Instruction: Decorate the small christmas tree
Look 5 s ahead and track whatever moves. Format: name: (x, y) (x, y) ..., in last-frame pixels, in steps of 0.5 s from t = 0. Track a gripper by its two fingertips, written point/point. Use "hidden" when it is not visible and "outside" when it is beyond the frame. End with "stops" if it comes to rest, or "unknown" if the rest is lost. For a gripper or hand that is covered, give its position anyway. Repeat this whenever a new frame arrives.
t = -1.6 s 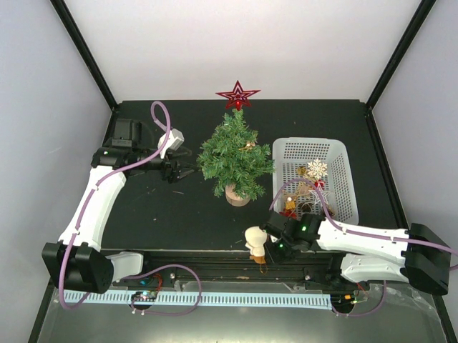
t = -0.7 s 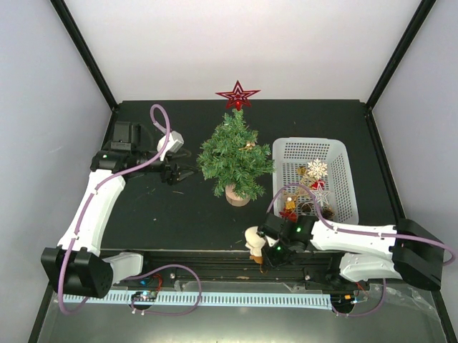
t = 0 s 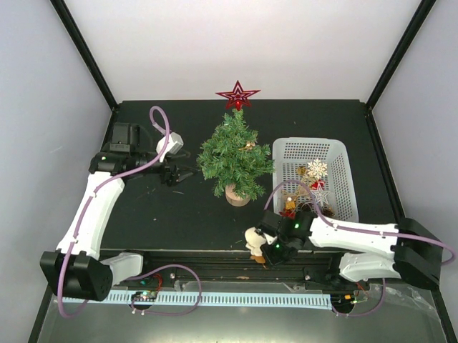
wooden snowman ornament: (256, 244) (247, 236) (237, 227) (230, 218) (226, 216) (224, 217) (225, 218) (227, 214) (232, 205) (227, 193) (224, 191)
robot's left gripper: (189, 155)/(197, 172) (197, 169)/(199, 195) (219, 212)/(209, 242) (229, 209)/(221, 239) (229, 200)/(225, 230) (234, 203)/(232, 219) (231, 197)/(227, 227) (227, 190)/(227, 223) (222, 179)/(227, 211) (220, 174)/(227, 206) (221, 175)/(227, 200)
robot's right gripper: (267, 264)/(267, 264) (263, 241)/(263, 241) (249, 228)/(249, 228) (223, 209)/(223, 209) (220, 207)/(220, 207) (226, 209)/(226, 209) (224, 207)/(224, 207) (225, 203)/(225, 203) (233, 188)/(233, 188) (224, 178)/(224, 178) (216, 171)/(216, 171)

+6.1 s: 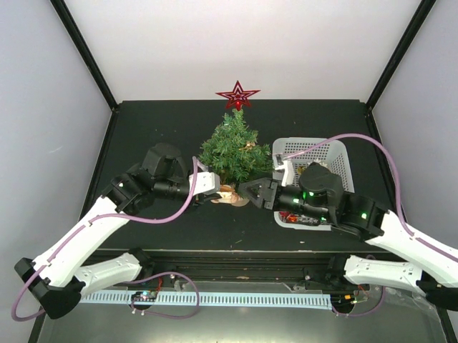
wooden snowman ornament: (225, 195) (227, 192) (230, 187) (237, 177) (241, 169) (239, 166) stops
robot's left gripper: (222, 194)/(222, 195) (223, 189)/(223, 190) (224, 187)/(224, 189) (230, 177)/(230, 178) (238, 170)/(238, 171) (236, 164)/(236, 166) stops
robot's right gripper: (240, 186)/(247, 187) (263, 181)/(270, 181) (262, 184)/(269, 183) (264, 184)/(272, 184) (265, 184)/(273, 183) (265, 184)/(273, 183) (265, 184)/(272, 184) (266, 182)/(274, 181) (247, 137)/(260, 136) (241, 134)/(255, 133) (239, 133)/(252, 132)

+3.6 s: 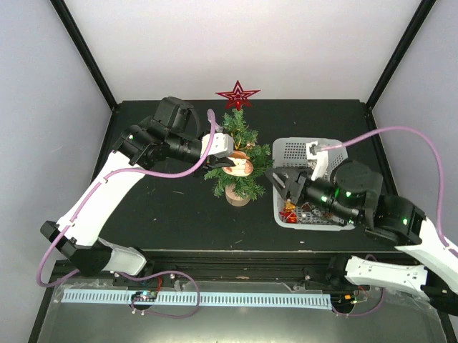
robot's left gripper: (236, 162)/(236, 164) (235, 164)/(235, 165) (236, 163)/(236, 164) (237, 163)/(237, 165) (235, 167)/(235, 168) (236, 164)/(236, 171) (235, 157)/(235, 174) (233, 156)/(233, 177) (223, 155)/(225, 180) (196, 144)/(205, 172) (192, 136)/(204, 159)
robot's right gripper: (266, 170)/(275, 169) (242, 138)/(255, 137) (242, 133)/(255, 132) (240, 132)/(254, 131) (242, 132)/(255, 131) (242, 132)/(255, 131) (254, 124)/(268, 125) (257, 124)/(271, 125) (263, 130)/(278, 130) (293, 163)/(308, 167) (307, 199)/(320, 206)

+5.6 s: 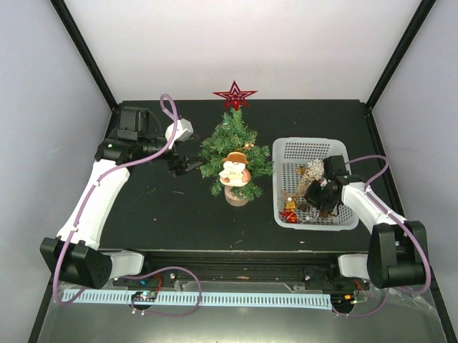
wooden snowman ornament: (235, 169) (235, 169) (235, 169) (235, 169) (238, 170) (246, 170) (246, 171) (248, 170) stops
white globe string lights: (313, 207) (320, 197) (327, 181) (331, 164) (333, 148) (339, 147) (342, 149) (340, 153) (343, 157) (348, 161) (341, 165)
robot's left gripper: (197, 138)/(206, 161) (195, 132)/(203, 158) (196, 149)/(193, 197) (247, 164)/(236, 208) (286, 172)/(281, 206) (309, 166)/(310, 195) (313, 187)/(301, 216) (318, 182)/(315, 216) (325, 187)/(323, 222) (331, 193)/(332, 220) (308, 211)/(308, 212)
robot's right gripper: (308, 201)/(308, 201) (326, 172)/(326, 172) (348, 139)/(348, 139) (374, 108)/(374, 108) (368, 81)/(368, 81) (382, 76)/(382, 76) (377, 84)/(377, 84) (377, 90)/(377, 90) (384, 86)/(384, 86) (389, 90)/(389, 90) (398, 87)/(398, 87)

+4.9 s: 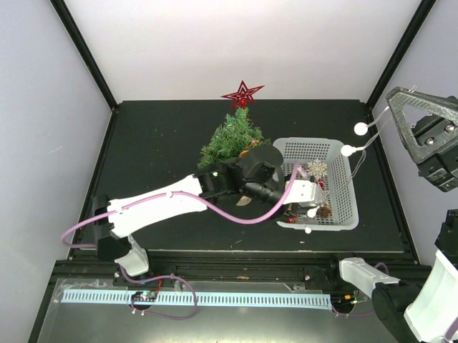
white globe string lights: (345, 162) (323, 163) (292, 151) (254, 131) (224, 100) (209, 86) (211, 94) (215, 110) (216, 121) (216, 133) (212, 137)
robot's left gripper: (318, 211)/(318, 212) (291, 178)/(291, 179) (257, 159)/(257, 160) (192, 138)/(192, 138) (176, 90)/(177, 91) (151, 62)/(152, 62) (165, 74)/(165, 75) (170, 100)/(170, 100) (174, 117)/(174, 118) stops
robot's right gripper: (396, 91)/(396, 91) (389, 78)/(389, 78) (379, 69)/(379, 69) (342, 20)/(342, 20) outside (305, 1)/(305, 1) (290, 41)/(290, 41) (293, 71)/(293, 71) (295, 90)/(295, 90) (267, 108)/(267, 108) (256, 105)/(256, 105)

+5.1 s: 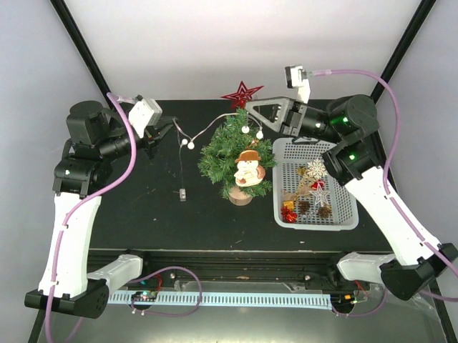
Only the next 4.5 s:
wooden snowman ornament: (249, 169) (249, 169) (250, 167) (253, 165) (259, 168) stops
white globe string lights: (211, 137) (208, 139) (204, 140) (202, 140) (206, 140) (206, 139) (208, 142) (209, 150) (212, 155) (219, 153)
robot's left gripper: (175, 120)/(175, 120) (176, 120)/(176, 121) (174, 121)/(175, 121) (174, 121)/(175, 122) (174, 121)/(175, 122) (174, 123)/(174, 123) (173, 129)/(173, 129) (181, 138)/(182, 139) (189, 137)/(190, 137) (196, 139)/(197, 139)
robot's right gripper: (246, 105)/(246, 105) (220, 113)/(220, 113) (207, 121)/(207, 121) (206, 124)/(211, 123) (213, 125)/(223, 122) (219, 127)/(231, 124) (229, 126)/(238, 121) (271, 136)/(281, 125) (273, 146)/(288, 137) (278, 148)/(297, 142)

